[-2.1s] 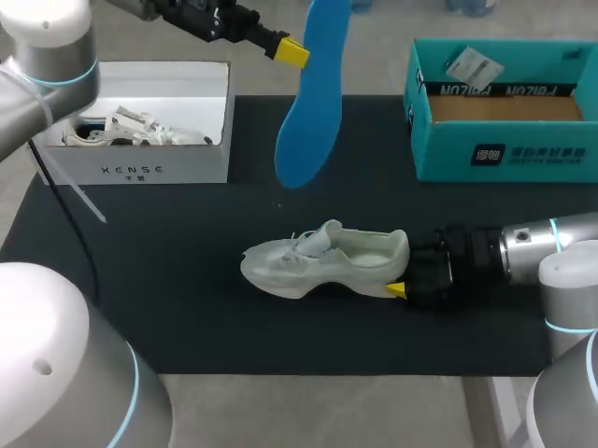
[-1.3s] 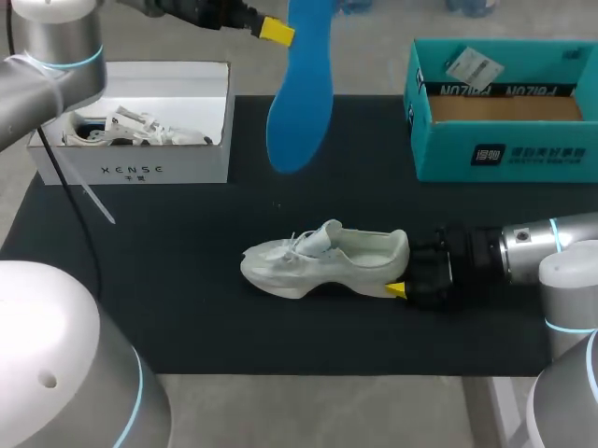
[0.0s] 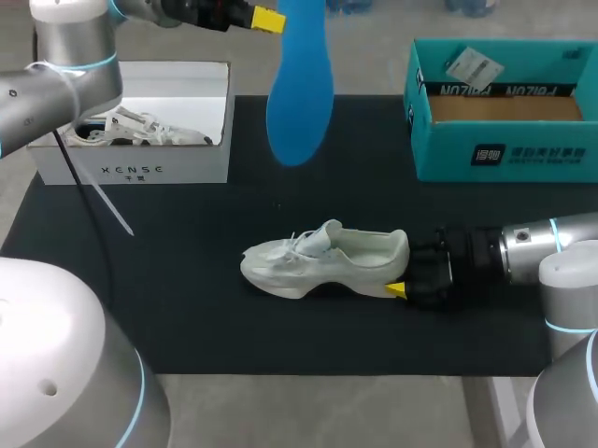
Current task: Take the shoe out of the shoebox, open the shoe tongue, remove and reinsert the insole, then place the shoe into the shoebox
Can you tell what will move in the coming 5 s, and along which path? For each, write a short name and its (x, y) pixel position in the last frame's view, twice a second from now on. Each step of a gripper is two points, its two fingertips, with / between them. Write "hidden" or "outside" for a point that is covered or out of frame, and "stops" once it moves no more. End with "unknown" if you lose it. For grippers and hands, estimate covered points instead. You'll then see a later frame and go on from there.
blue and black insole: (302, 71) (303, 72) (303, 72) (302, 72) (302, 72) (302, 72) (304, 56) (301, 61) stops
robot's left gripper: (285, 25)/(285, 25) (285, 25)/(285, 25) (285, 26)/(285, 26) (285, 25)/(285, 25) (285, 25)/(285, 25) (285, 25)/(285, 25) (284, 6)/(284, 6) stops
robot's right gripper: (386, 289)/(386, 256) (388, 291)/(388, 254) (415, 283)/(416, 245) (428, 265)/(429, 224) (421, 258)/(419, 217) (419, 257)/(418, 216) (417, 254)/(418, 214) (416, 254)/(417, 213) (412, 244)/(418, 206) (374, 239)/(383, 206) (363, 260)/(370, 228)

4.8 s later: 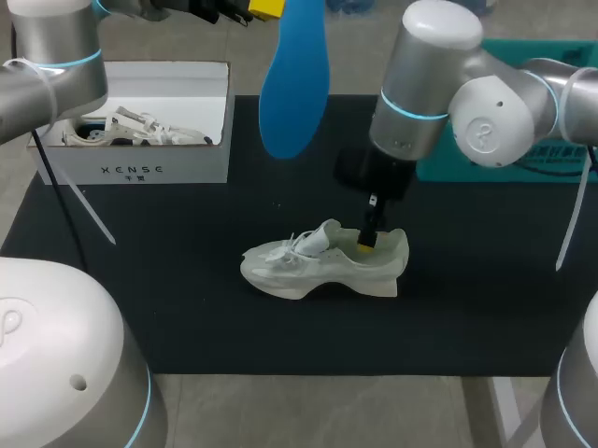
white sneaker: (327, 262) (327, 262) (326, 261) (334, 252) (348, 239) (361, 229) (370, 232) (388, 223) (385, 217) (370, 227) (367, 247)
robot's right gripper: (364, 251)/(372, 218) (362, 264)/(368, 236) (367, 254)/(368, 248) (381, 231)/(381, 228) (398, 201)/(398, 199) (406, 207)/(407, 205) (415, 231)/(416, 229) (426, 235)/(429, 234) (419, 237)/(422, 236) (396, 249)/(399, 249) (392, 266)/(395, 266)

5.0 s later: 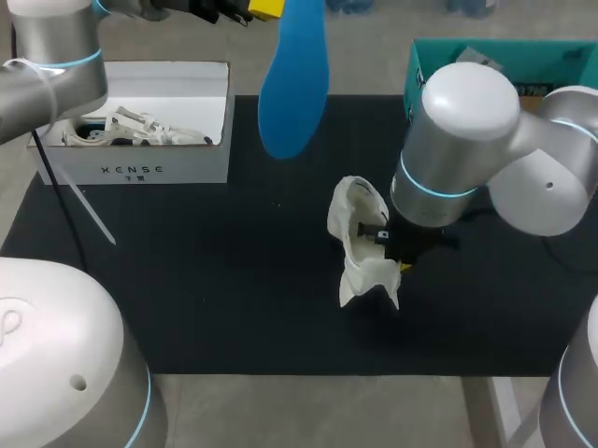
white sneaker: (367, 247) (366, 262) stops
robot's right gripper: (392, 266)/(395, 266) (388, 287)/(391, 287) (364, 260)/(399, 268) (372, 238)/(419, 249) (387, 203)/(427, 225) (400, 188)/(422, 221) (394, 175)/(409, 212) (355, 151)/(366, 188) (336, 126)/(345, 161) stops

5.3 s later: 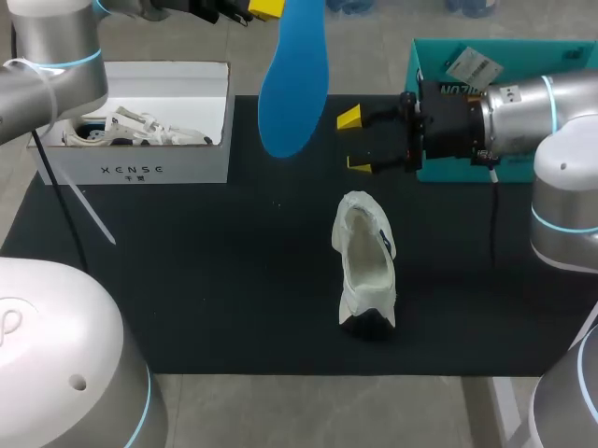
blue and black insole: (298, 62) (264, 82) (271, 120) (272, 129) (278, 127) (281, 134) (273, 146) (281, 153) (313, 165) (328, 165) (335, 179)
robot's left gripper: (283, 10)/(283, 10) (243, 59)/(243, 59) (248, 108)/(248, 108) (251, 112)/(251, 112) (252, 113)/(252, 113) (254, 123)/(254, 123) (248, 153)/(248, 153) (252, 151)/(252, 151) (289, 164)/(289, 164) (310, 165)/(310, 165) (311, 164)/(310, 166)
robot's right gripper: (337, 125)/(346, 160) (337, 125)/(346, 160) (338, 125)/(347, 160) (337, 125)/(347, 160) (337, 125)/(347, 160) (337, 125)/(346, 160) (337, 125)/(346, 160) (337, 125)/(346, 160) (337, 125)/(346, 160) (339, 130)/(345, 156) (342, 142)/(342, 144)

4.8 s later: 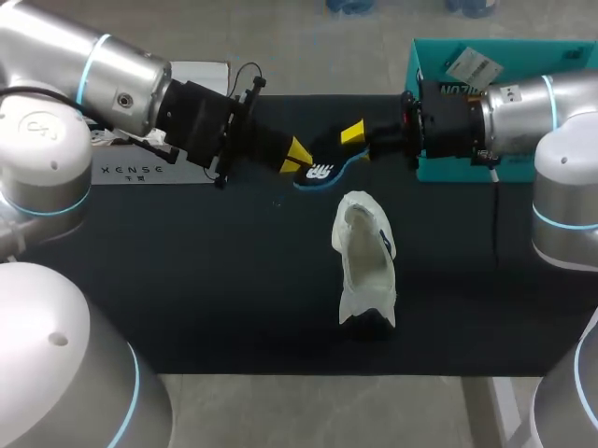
blue and black insole: (331, 162) (336, 189) (335, 189) (332, 196) (325, 208) stops
robot's left gripper: (310, 164)/(310, 164) (313, 158)/(300, 186) (287, 103)/(251, 153) (303, 100)/(251, 136) (305, 99)/(251, 133) (316, 107)/(261, 130) (328, 95)/(270, 114) (303, 71)/(249, 100) (236, 88)/(198, 134) (204, 101)/(187, 155) (207, 114)/(193, 168)
robot's right gripper: (341, 139)/(343, 147) (342, 142)/(342, 144) (342, 142)/(342, 144) (342, 142)/(342, 144) (330, 165)/(330, 167) stops

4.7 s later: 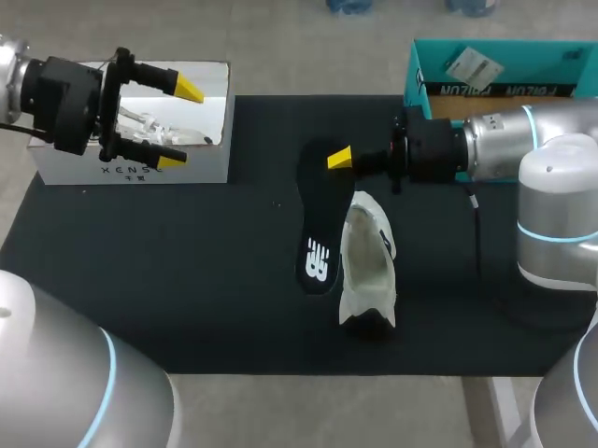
blue and black insole: (323, 213) (323, 213) (323, 213) (323, 213) (324, 216) (324, 214) (323, 213) (323, 213) (323, 214) (322, 217) (318, 223)
robot's left gripper: (202, 102)/(188, 157) (219, 133)/(207, 184) (253, 154)/(246, 203) (292, 185)/(283, 232) (318, 188)/(310, 235) (298, 171)/(289, 216) (297, 169)/(289, 210) (318, 174)/(310, 211) (318, 195)/(316, 203) (319, 201)/(319, 202) (311, 210)/(311, 211)
robot's right gripper: (328, 165)/(328, 167) (327, 165)/(328, 167) (327, 165)/(328, 167) (327, 165)/(328, 167) (327, 165)/(328, 167) (327, 165)/(328, 167) (327, 165)/(328, 167) (327, 165)/(328, 167) (327, 165)/(328, 167) (328, 163)/(328, 168) (365, 174)/(379, 196)

